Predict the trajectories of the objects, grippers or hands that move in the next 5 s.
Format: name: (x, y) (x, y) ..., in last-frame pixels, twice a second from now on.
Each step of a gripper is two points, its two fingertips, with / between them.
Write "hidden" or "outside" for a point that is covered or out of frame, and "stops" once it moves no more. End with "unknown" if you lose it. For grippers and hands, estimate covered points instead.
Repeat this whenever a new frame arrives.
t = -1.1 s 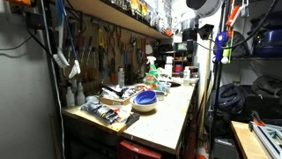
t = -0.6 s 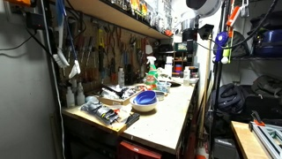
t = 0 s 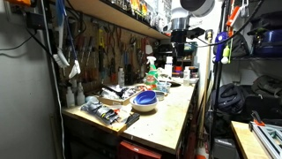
gripper: (175, 65)/(179, 67) (164, 74)/(171, 80) (158, 85)/(167, 89) (157, 86)/(167, 87) (151, 88)/(161, 90) (152, 94)/(157, 96) (152, 98)/(156, 100) (154, 101)/(157, 102) (154, 101)/(155, 102) (152, 99)/(153, 99) (155, 89)/(155, 89)

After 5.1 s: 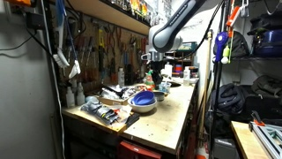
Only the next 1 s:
gripper: (157, 89)/(157, 89) (157, 90)/(160, 93) (159, 82)/(163, 87)

